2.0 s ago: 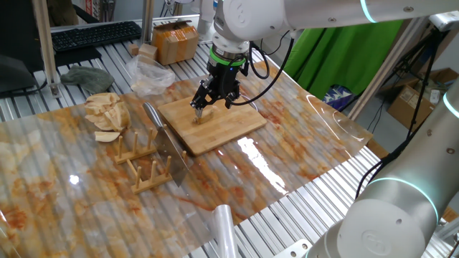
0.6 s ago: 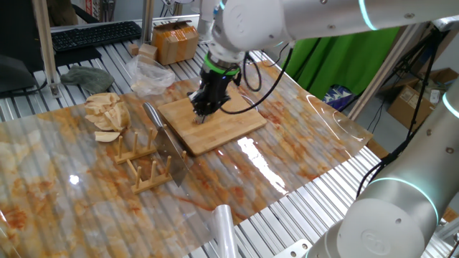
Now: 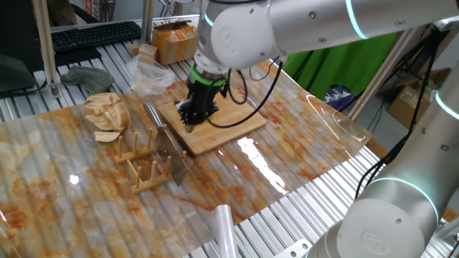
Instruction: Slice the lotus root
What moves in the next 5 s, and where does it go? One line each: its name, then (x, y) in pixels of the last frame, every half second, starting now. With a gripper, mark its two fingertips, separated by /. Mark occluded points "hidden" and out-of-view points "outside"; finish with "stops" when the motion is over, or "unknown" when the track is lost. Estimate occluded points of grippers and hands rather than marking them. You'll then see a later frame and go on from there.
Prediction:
gripper: (189, 130)/(189, 130) (182, 136)/(182, 136) (182, 137)/(182, 137) (181, 137)/(181, 137) (182, 137)/(182, 137) (180, 138)/(181, 138) (169, 141)/(181, 140) (164, 145)/(177, 144) (161, 149)/(173, 148) (159, 150)/(171, 149) (157, 152)/(169, 151)

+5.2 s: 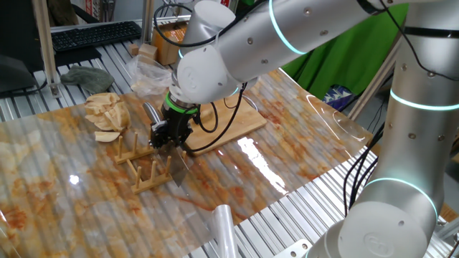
steel cleaver: (168, 145) (167, 146) (167, 146) (166, 145) (165, 141) (168, 129) (173, 115) (183, 106) (191, 100) (199, 96) (206, 92)
gripper: (157, 153)/(169, 151) (157, 153)/(169, 152) (161, 153)/(163, 153) (161, 152)/(161, 152) (160, 146)/(161, 146) (164, 133)/(164, 133) (168, 119)/(168, 119) (178, 111)/(178, 111) (185, 106)/(185, 106) (193, 100)/(193, 100) (201, 97)/(201, 97)

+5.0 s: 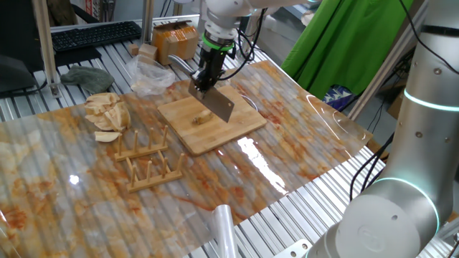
steel cleaver: (206, 92) (208, 92) (208, 93) (204, 97) (195, 104) (191, 109) (190, 113) (190, 113) (192, 110) (194, 104) (197, 99)
gripper: (200, 97)/(201, 97) (203, 96)/(203, 96) (203, 98)/(203, 98) (198, 100)/(199, 100) (189, 107)/(189, 107) (185, 113)/(186, 113) (185, 116)/(185, 116) (185, 116)/(185, 115) (186, 114)/(186, 114) (189, 107)/(189, 107) (192, 102)/(192, 102)

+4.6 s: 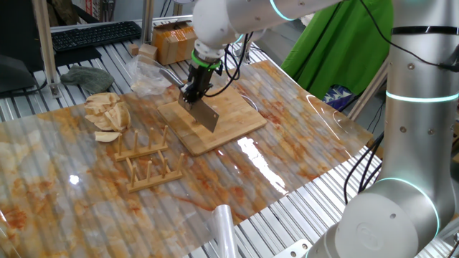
steel cleaver: (194, 103) (198, 98) (200, 99) (201, 98) (201, 99) (205, 98) (205, 97) (202, 99) (202, 100) (201, 103) (199, 108)
gripper: (189, 107)/(189, 107) (192, 102)/(192, 102) (195, 103)/(195, 103) (194, 103)/(194, 103) (194, 102)/(195, 102) (198, 101)/(199, 101) (200, 100)/(200, 100) (197, 101)/(197, 101) (196, 103)/(196, 103) (197, 105)/(197, 105) (195, 110)/(195, 110)

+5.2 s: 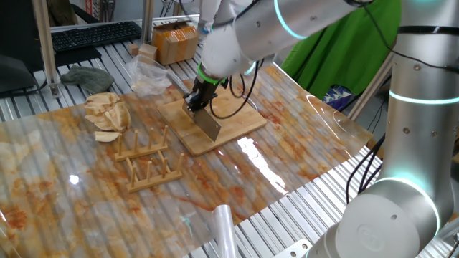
steel cleaver: (197, 110) (196, 110) (199, 108) (202, 106) (204, 105) (201, 114) (201, 113) (205, 108) (209, 106) (209, 107) (205, 111)
gripper: (193, 114)/(193, 114) (192, 113)/(192, 113) (195, 108)/(195, 108) (199, 106)/(200, 106) (200, 108)/(200, 107) (196, 116)/(197, 116) (195, 116)/(196, 116) (200, 110)/(201, 110) (204, 109)/(205, 109) (203, 111)/(204, 110) (201, 115)/(201, 115)

